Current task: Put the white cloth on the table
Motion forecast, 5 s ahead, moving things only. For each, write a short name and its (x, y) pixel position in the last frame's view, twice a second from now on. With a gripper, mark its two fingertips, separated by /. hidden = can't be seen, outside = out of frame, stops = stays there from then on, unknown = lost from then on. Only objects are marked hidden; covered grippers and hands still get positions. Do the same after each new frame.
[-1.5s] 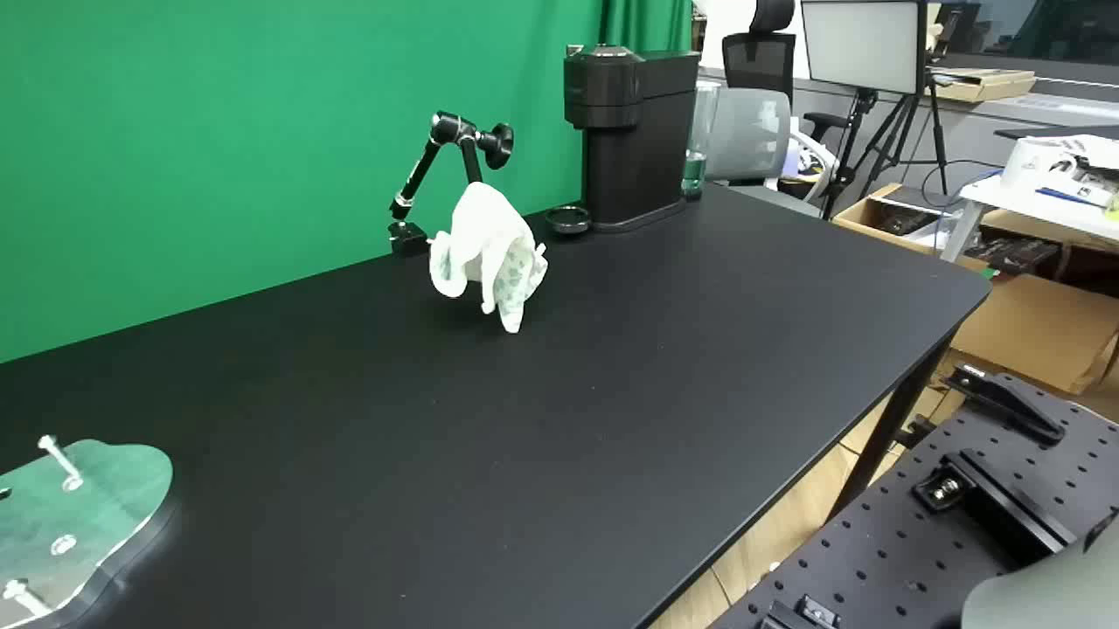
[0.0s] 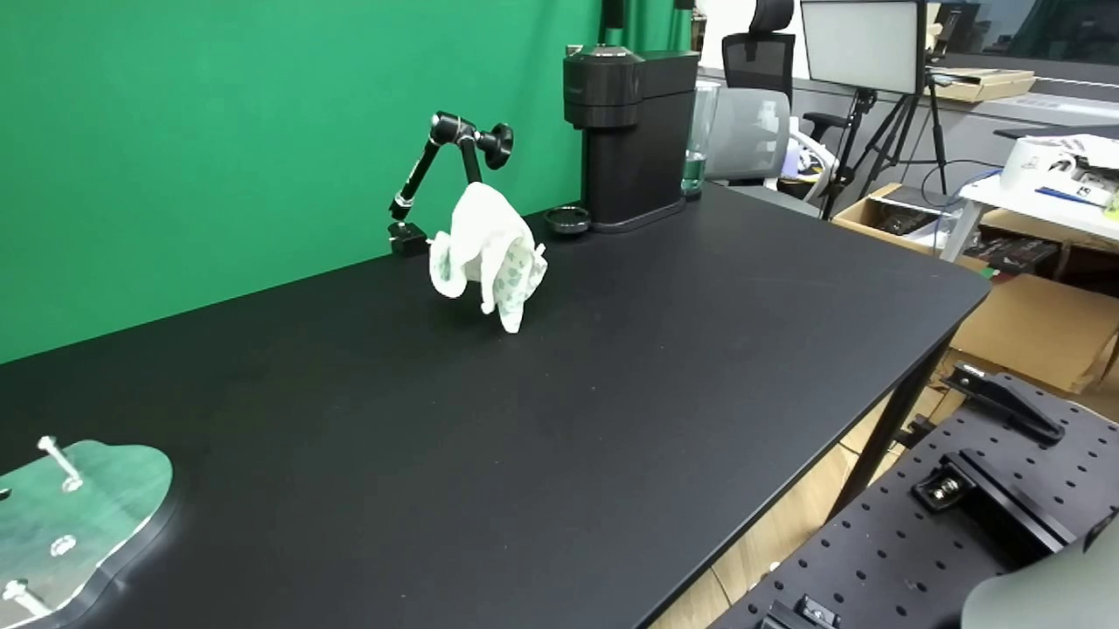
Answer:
white cloth: (488, 252) (488, 252) (488, 252) (488, 252) (489, 254) (493, 253) (520, 240) (559, 259) (600, 287) (625, 308) (629, 313)
black robot gripper: outside outside outside (492, 227)/(551, 206) (507, 232)/(535, 221) (529, 226)/(540, 220) (600, 201)/(610, 196) (664, 203)/(673, 198) (689, 216)/(699, 212) (687, 226)/(712, 221) (661, 220)/(717, 207)

